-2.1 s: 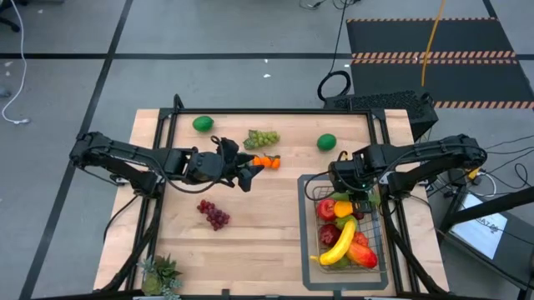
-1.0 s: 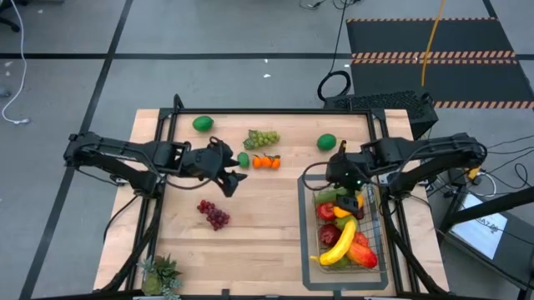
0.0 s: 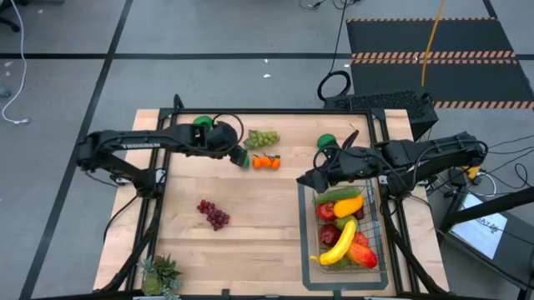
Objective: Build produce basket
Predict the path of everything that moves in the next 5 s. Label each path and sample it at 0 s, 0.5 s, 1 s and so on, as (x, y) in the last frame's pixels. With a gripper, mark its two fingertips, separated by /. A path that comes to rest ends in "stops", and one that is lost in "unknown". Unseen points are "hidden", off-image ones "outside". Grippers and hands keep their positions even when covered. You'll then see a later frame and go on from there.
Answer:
small green lime: (243, 160) (243, 160) (243, 160) (243, 160) (242, 160) (240, 156) (240, 126) (240, 96) (254, 95) (269, 106) (273, 105)
robot's left gripper: (229, 148)/(241, 153) (234, 151)/(249, 153) (233, 159)/(252, 157) (231, 161)/(250, 158) (231, 160)/(249, 159) (239, 163)/(247, 165) (251, 131)/(257, 132) (245, 84)/(242, 84) (261, 94)/(257, 95) (277, 108)/(275, 110) (277, 109)/(276, 110)
robot's right gripper: (297, 179)/(306, 173) (310, 162)/(316, 152) (321, 151)/(325, 137) (322, 151)/(325, 135) (321, 150)/(325, 134) (314, 131)/(321, 119) (303, 136)/(310, 129) (278, 126)/(290, 105) (270, 116)/(288, 95) (266, 119)/(280, 97) (265, 117)/(277, 96)

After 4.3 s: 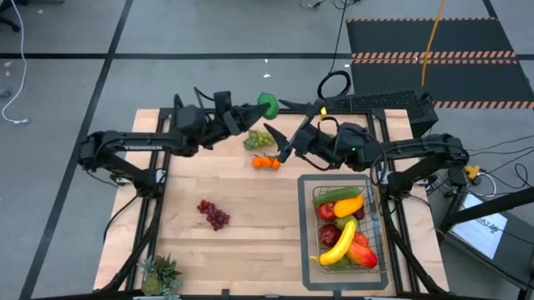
small green lime: (268, 106) (272, 105) (276, 105) (290, 102) (311, 97) (310, 100) (309, 102) (309, 103) (309, 104) (312, 104) (320, 124)
robot's left gripper: (273, 103)/(270, 105) (277, 108)/(275, 110) (277, 109)/(276, 110) (263, 96)/(261, 99) (248, 102)/(252, 107) (249, 116)/(253, 122) (252, 132)/(254, 140) (252, 131)/(255, 138) (251, 127)/(255, 134) (250, 123)/(255, 129) (249, 122)/(255, 129)
robot's right gripper: (265, 123)/(279, 100) (265, 116)/(280, 94) (266, 115)/(276, 98) (281, 107)/(294, 91) (307, 98)/(310, 93) (309, 96)/(305, 100) (306, 104)/(307, 98) (303, 108)/(308, 95) (301, 112)/(310, 93) (302, 112)/(312, 92) (317, 124)/(322, 109)

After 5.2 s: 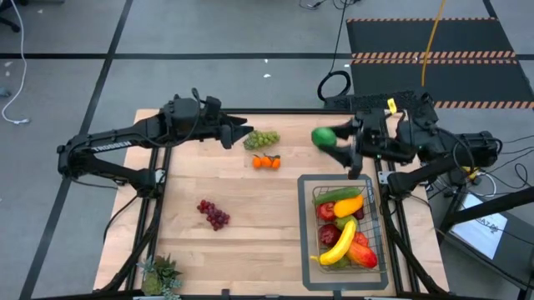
small green lime: (324, 138) (341, 174) (358, 210) (367, 224) (363, 227) stops
robot's left gripper: (248, 121)/(254, 128) (246, 129)/(251, 137) (240, 146)/(245, 155) (240, 145)/(245, 155) (235, 139)/(243, 149) (226, 128)/(238, 134) (220, 133)/(236, 136) (201, 121)/(218, 129) (199, 118)/(208, 134) stops
robot's right gripper: (319, 143)/(322, 129) (327, 192)/(329, 181) (349, 217)/(357, 210) (361, 227)/(377, 221) (337, 220)/(354, 216) (318, 188)/(330, 182) (324, 161)/(331, 149) (320, 157)/(328, 147) (311, 151)/(319, 144) (302, 150)/(310, 144) (298, 146)/(306, 140)

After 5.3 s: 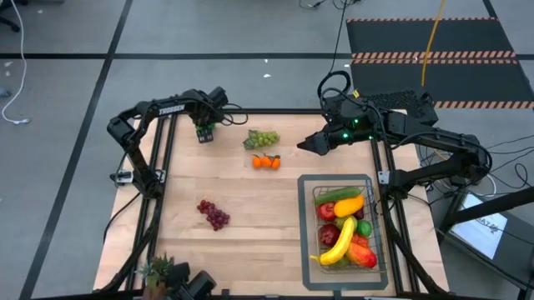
green lime: (204, 125) hidden hidden (262, 122) (271, 127) (274, 130) (275, 130) (275, 128) (275, 125) (274, 123) (269, 142)
robot's left gripper: (201, 121)/(203, 133) (204, 115)/(207, 127) (223, 112)/(229, 124) (249, 121)/(255, 132) (267, 131)/(271, 135) (269, 139)/(273, 134) (270, 137)/(273, 138) (271, 129)/(272, 143) (270, 115)/(271, 136) (270, 115)/(271, 136) (264, 137)/(267, 151)
robot's right gripper: (298, 145)/(305, 140) (298, 145)/(305, 140) (297, 135)/(306, 132) (299, 141)/(306, 135) (310, 141)/(315, 131) (314, 143)/(318, 130) (315, 145)/(317, 132) (317, 152)/(317, 139) (316, 148)/(318, 141) (312, 129)/(314, 130) (305, 139)/(305, 118)

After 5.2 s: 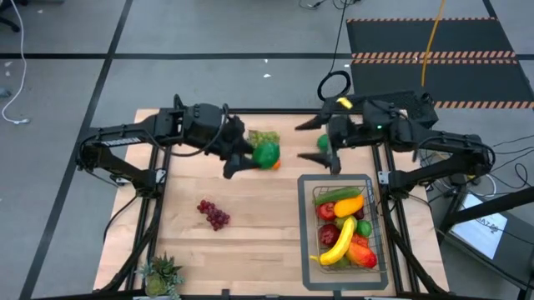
green lime: (266, 154) (261, 176) (260, 184) (259, 187) (259, 187) (259, 187) (264, 186) (284, 195) (309, 215) (320, 220) (330, 225)
robot's left gripper: (259, 155)/(261, 166) (256, 173)/(254, 187) (254, 182)/(252, 196) (253, 183)/(252, 197) (253, 184)/(252, 197) (252, 183)/(253, 196) (246, 157)/(251, 173) (226, 152)/(231, 167) (219, 156)/(224, 169) (218, 158)/(223, 170) (225, 154)/(232, 166)
robot's right gripper: (298, 154)/(296, 129) (296, 183)/(283, 155) (293, 189)/(277, 162) (276, 199)/(263, 174) (263, 201)/(252, 178) (262, 199)/(253, 179) (265, 199)/(257, 177) (277, 201)/(277, 180) (309, 223)/(315, 208) (327, 220)/(338, 208) (326, 224)/(340, 210)

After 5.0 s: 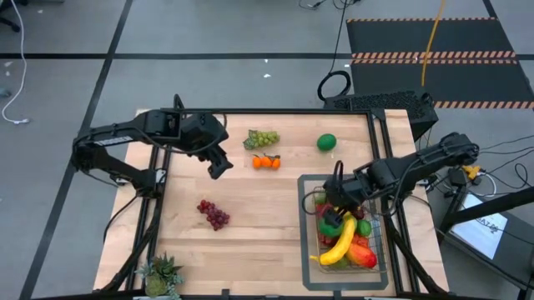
green lime: (326, 142) (326, 142) (326, 142) (326, 142) (326, 143) (327, 145) (326, 144) (320, 142) (306, 151) (291, 162) (285, 169)
robot's left gripper: (225, 154)/(232, 166) (234, 145)/(243, 154) (232, 141)/(244, 147) (234, 151)/(245, 157) (234, 152)/(245, 159) (234, 152)/(245, 159) (234, 152)/(245, 159) (234, 149)/(244, 159) (239, 152)/(245, 163) (234, 160)/(235, 175) (222, 159)/(220, 175)
robot's right gripper: (326, 224)/(340, 210) (323, 169)/(338, 159) (323, 149)/(329, 132) (314, 146)/(314, 127) (324, 151)/(322, 132) (325, 153)/(323, 135) (323, 151)/(324, 136) (315, 146)/(323, 134) (302, 151)/(304, 145) (290, 161)/(287, 156) (285, 166)/(281, 159)

